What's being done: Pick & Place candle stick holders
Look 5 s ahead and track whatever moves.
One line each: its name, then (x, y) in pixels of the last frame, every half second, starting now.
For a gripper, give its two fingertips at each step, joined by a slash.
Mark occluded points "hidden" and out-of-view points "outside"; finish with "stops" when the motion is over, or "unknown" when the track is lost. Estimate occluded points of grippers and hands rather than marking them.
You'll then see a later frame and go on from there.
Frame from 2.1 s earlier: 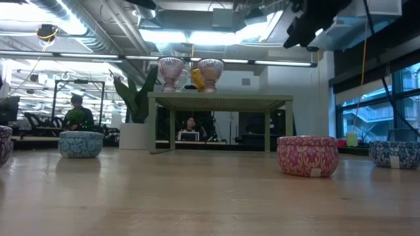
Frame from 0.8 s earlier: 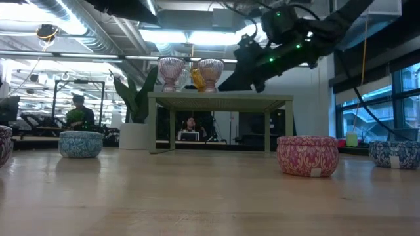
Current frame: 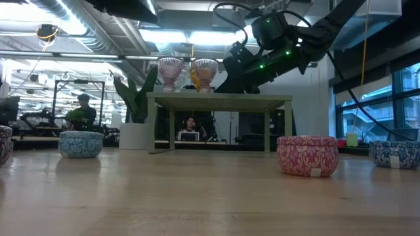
robot's right gripper: (212, 96)/(212, 96) (210, 93)/(210, 93) (208, 89)/(208, 89) (207, 88)/(207, 88) (207, 86)/(207, 86) (205, 82)/(205, 82) (207, 82)/(207, 82) (207, 82)/(207, 82) (225, 55)/(225, 55) (244, 6)/(243, 11) (292, 21)/(282, 36)

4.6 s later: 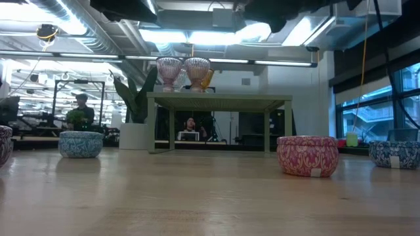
robot's left gripper: (155, 20)/(155, 20) (155, 21)/(155, 21) (160, 36)/(160, 36) (155, 53)/(155, 51) (156, 52)/(157, 50) (156, 52)/(157, 50) (156, 52)/(157, 50) stops
robot's right gripper: (245, 9)/(243, 16) (316, 30)/(305, 47) (396, 91)/(383, 104) (414, 124)/(396, 130) (393, 128)/(378, 133) (389, 141)/(381, 142) (393, 139)/(382, 141) (397, 134)/(391, 135) (397, 135)/(392, 136) (403, 144)/(396, 144) (399, 142)/(391, 143)

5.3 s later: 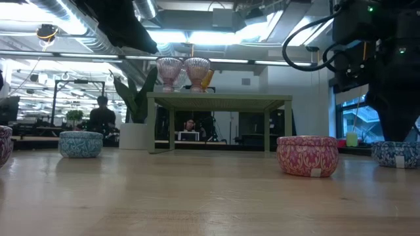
dark blue patterned candle tin: (398, 155) (396, 154) (395, 154) (394, 155) (394, 155) (394, 155) (394, 155) (394, 154) (387, 139) (348, 95) (274, 43)
robot's right gripper: (398, 143)/(389, 143) (397, 143)/(389, 143) (396, 142)/(389, 143) (392, 134)/(384, 138) (395, 132)/(385, 138) (410, 144)/(397, 147) (402, 147)/(388, 148) (403, 156)/(390, 154) (406, 152)/(393, 152) (366, 92)/(354, 109) (277, 40)/(275, 52)

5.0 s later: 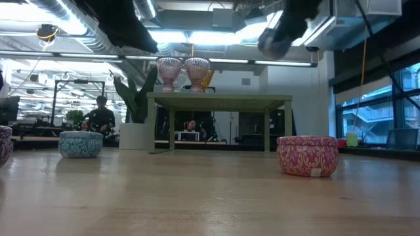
dark blue patterned candle tin: (274, 43) (265, 73) (259, 91) (260, 92) (260, 92) (256, 92) stops
robot's right gripper: (277, 40)/(275, 52) (258, 78)/(260, 80) (261, 95)/(262, 95) (260, 97)/(260, 97) (260, 98)/(261, 97) (254, 97)/(256, 96) (255, 96)/(256, 97) (258, 98)/(259, 97) (263, 95)/(263, 94) (271, 56)/(268, 64) (311, 30)/(292, 54)

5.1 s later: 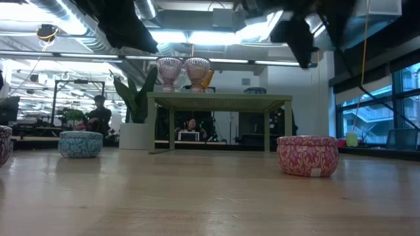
pink patterned candle tin: (308, 156) (308, 156) (304, 156) (303, 156) (303, 156) (303, 156) (301, 155) (300, 143) (285, 92) (259, 56) (249, 67)
robot's right gripper: (334, 44)/(305, 67) (350, 106)/(306, 123) (328, 137)/(290, 142) (322, 131)/(284, 140) (317, 134)/(280, 142) (326, 162)/(287, 163) (321, 161)/(288, 162) (326, 152)/(293, 156) (302, 96)/(280, 102) (269, 59)/(257, 62) (248, 77)/(242, 78)

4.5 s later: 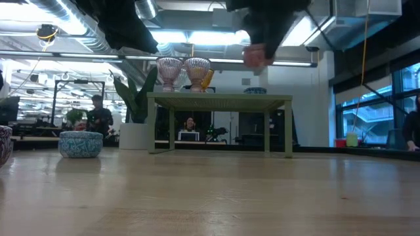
pink patterned candle tin: (259, 56) (249, 67) (240, 77) (231, 87) stops
robot's right gripper: (269, 59)/(257, 62) (248, 77)/(242, 78) (237, 84)/(233, 86) (233, 91)/(229, 92) (231, 94)/(227, 95) (231, 96)/(228, 96) (233, 97)/(229, 97) (233, 97)/(230, 97) (233, 97)/(230, 97) (231, 95)/(228, 96) (232, 93)/(229, 97)

